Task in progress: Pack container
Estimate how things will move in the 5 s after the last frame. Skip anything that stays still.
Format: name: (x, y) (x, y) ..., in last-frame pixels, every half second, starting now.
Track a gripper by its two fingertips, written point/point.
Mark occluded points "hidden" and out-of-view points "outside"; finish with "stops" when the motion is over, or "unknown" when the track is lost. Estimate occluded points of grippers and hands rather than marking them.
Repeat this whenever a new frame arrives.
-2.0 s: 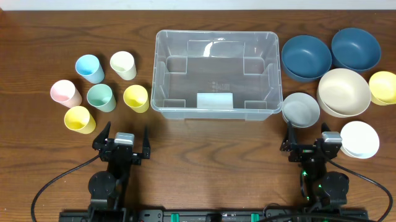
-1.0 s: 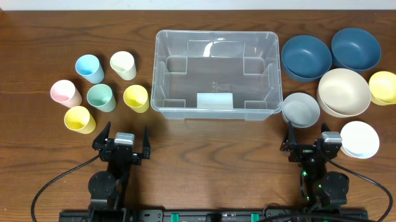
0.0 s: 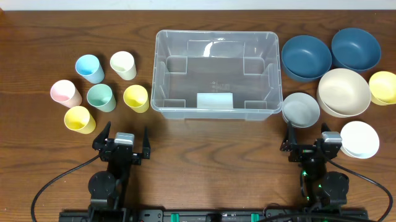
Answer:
robot's right gripper: (290, 123)/(322, 124) (290, 123)/(322, 124) (292, 121)/(324, 123) (296, 113)/(333, 110) (324, 46)/(363, 52) (310, 50)/(343, 57) (296, 61)/(319, 72) (287, 64)/(301, 75) (285, 73)/(297, 87) (283, 72)/(295, 86) (286, 57)/(299, 71)

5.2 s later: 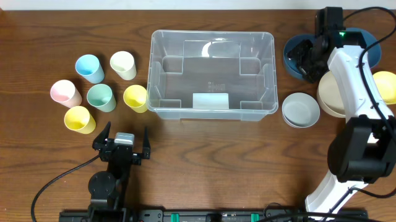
dark blue bowl: (308, 57) (308, 57) (308, 56) (306, 56) (301, 52) (302, 45) (308, 22) (254, 25) (241, 46) (235, 57) (238, 55)
robot's right gripper: (290, 60)/(303, 75) (296, 64)/(306, 81) (301, 69)/(309, 85) (303, 75)/(308, 83) (305, 78)/(305, 78) (318, 67)/(318, 67) (331, 30)/(331, 30) (268, 31)/(268, 31) (257, 59)/(257, 59) (262, 55)/(262, 55) (263, 56)/(263, 56)

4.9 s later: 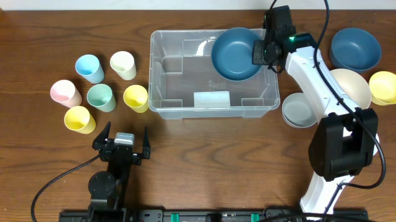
dark blue bowl: (238, 54) (237, 59) (236, 61) (238, 65) stops
robot's right gripper: (263, 55)/(263, 55) (261, 59)/(261, 59) (260, 61)/(260, 61) (253, 59)/(264, 60) (254, 45)/(268, 46) (314, 29)/(330, 34) (340, 35)/(356, 39) (332, 54)/(345, 56) (331, 55)/(341, 57) (332, 56)/(337, 57) (336, 54)/(336, 54)

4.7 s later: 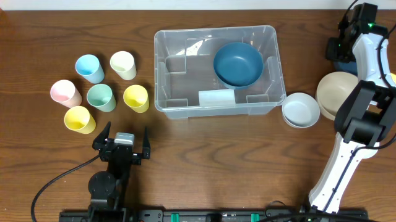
dark blue bowl: (358, 55) (358, 59) (334, 32) (280, 12) (252, 44) (239, 60) stops
robot's right gripper: (334, 55)/(336, 56) (336, 53)/(336, 53) (333, 25)/(333, 25) (251, 12)/(251, 12) (221, 53)/(221, 53) (216, 64)/(226, 60) (215, 68)/(231, 61) (290, 57)/(312, 60) (324, 79)/(340, 90) (317, 79)/(330, 89) (316, 85)/(324, 91)

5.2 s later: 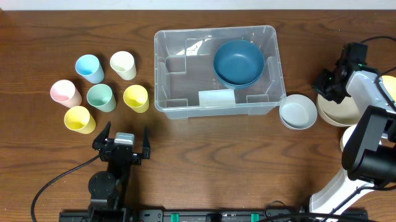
large cream bowl: (343, 102) (347, 96) (342, 42) (260, 40) (241, 55) (239, 62) stops
robot's right gripper: (317, 88)/(320, 90) (326, 76)/(327, 77) (313, 24)/(313, 24) (222, 43)/(224, 42) (217, 59)/(221, 57) (214, 63)/(232, 57) (250, 56)/(274, 54) (317, 72)/(342, 78) (308, 98)/(327, 107) (299, 112)/(317, 121) (302, 121)/(310, 125)

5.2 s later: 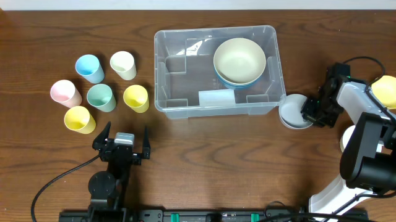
small grey bowl: (298, 112) (300, 106) (314, 83) (314, 44) (209, 48) (186, 55) (187, 58) (186, 62) (187, 66) stops
robot's right gripper: (305, 119)/(310, 122) (314, 114)/(314, 114) (323, 106)/(323, 106) (328, 50)/(328, 50) (216, 44)/(216, 44) (200, 57)/(200, 57) (204, 52)/(204, 52) (201, 57)/(202, 57) (198, 59)/(205, 58) (222, 36)/(240, 34) (348, 48)/(364, 56)

